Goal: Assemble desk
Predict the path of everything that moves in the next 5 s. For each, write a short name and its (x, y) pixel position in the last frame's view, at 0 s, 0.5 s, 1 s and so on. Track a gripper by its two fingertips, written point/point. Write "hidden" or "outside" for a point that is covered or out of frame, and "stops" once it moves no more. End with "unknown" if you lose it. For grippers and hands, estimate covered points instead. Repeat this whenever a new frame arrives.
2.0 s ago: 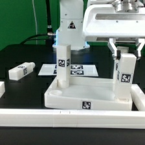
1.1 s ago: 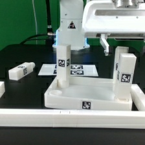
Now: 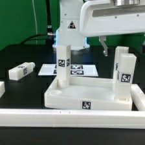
white desk leg: (125, 77) (125, 77) (125, 77) (125, 77) (124, 77) (124, 78) (125, 78) (128, 79) (131, 79) stops
white desk leg: (63, 66) (63, 66) (63, 66) (63, 66) (64, 66) (64, 66) (64, 67) (64, 69) (63, 70) stops
white desk top: (89, 94) (89, 94) (89, 94) (89, 94) (89, 94) (89, 94) (90, 95) (94, 97) (96, 99) stops
gripper: (111, 55)/(140, 52) (111, 54)/(139, 53) (108, 57)/(137, 57) (109, 63)/(138, 63) (120, 64)/(133, 64) (119, 64)/(132, 65) (119, 65)/(132, 66) (122, 65)/(133, 66) (128, 64)/(134, 67) (123, 63)/(141, 68) (125, 64)/outside

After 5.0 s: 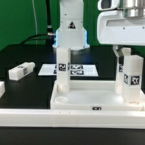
gripper: (125, 64)/outside (121, 65)/outside (118, 66)/outside (125, 66)/(140, 66) (125, 66)/(138, 66) (125, 66)/(138, 67) (128, 66)/(138, 68) (130, 65)/(139, 68) (123, 65)/outside (118, 65)/outside (121, 66)/outside

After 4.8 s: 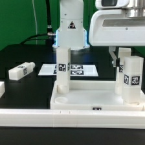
gripper: (121, 66)/outside (125, 66)/(144, 66) (128, 66)/(141, 66) (128, 65)/(141, 66) (127, 66)/(138, 68) (129, 65)/(137, 68) (121, 64)/outside (122, 66)/outside (123, 66)/outside (123, 66)/outside (129, 66)/(141, 66)

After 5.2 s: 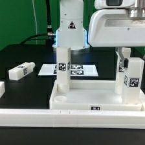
white desk leg: (133, 81) (131, 81) (129, 80) (128, 80) (128, 80) (129, 80) (129, 80) (128, 81) (126, 81) (122, 80) (119, 79)
white desk leg: (63, 69) (63, 70) (64, 69) (64, 68) (64, 68) (64, 68) (64, 68) (64, 68) (64, 67) (64, 66) (62, 65)
white desk leg: (123, 71) (123, 71) (122, 71) (122, 70) (122, 70) (122, 70) (122, 70) (122, 71) (122, 71) (122, 70) (119, 70)
white desk top: (95, 98) (96, 98) (94, 97) (93, 97) (93, 97) (93, 97) (93, 97) (92, 96) (90, 95) (88, 94) (86, 94)
gripper: (127, 66)/(140, 66) (126, 66)/(140, 67) (126, 65)/(137, 67) (125, 65)/(137, 68) (117, 64)/outside (115, 66)/(144, 66) (115, 66)/(142, 65) (122, 66)/(134, 66) (121, 66)/(134, 66) (113, 65)/(126, 67) (104, 64)/(127, 68)

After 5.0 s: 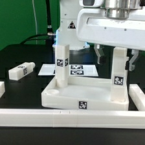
white desk leg: (119, 79) (125, 77) stops
white desk leg: (62, 65) (58, 67) stops
white desk leg: (119, 70) (115, 68) stops
white desk top: (86, 94) (89, 95) stops
gripper: (104, 64)/(127, 68) (97, 44)/(123, 46) (74, 35)/(100, 36) (61, 38)/(86, 38) (26, 40)/(49, 40) (10, 48)/(30, 49) (3, 55)/(22, 57) (2, 61)/(19, 63) (5, 63)/(22, 64) (2, 66)/(19, 67) (1, 66)/(18, 68)

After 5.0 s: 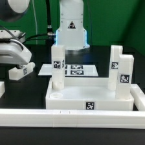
white desk leg: (22, 71) (22, 71) (22, 71) (22, 71) (21, 71) (20, 67) (18, 58) (18, 52) (17, 49) (18, 54) (16, 57)
gripper: (1, 66)/(18, 68) (4, 67)/(21, 68) (6, 70)/(23, 72) (8, 72)/(25, 74) (12, 72)/(21, 74) (11, 69)/(19, 70) (8, 56)/(16, 56) (8, 54)/(17, 54) (8, 47)/(17, 47) (11, 46)/(21, 46) (9, 45)/(20, 46)

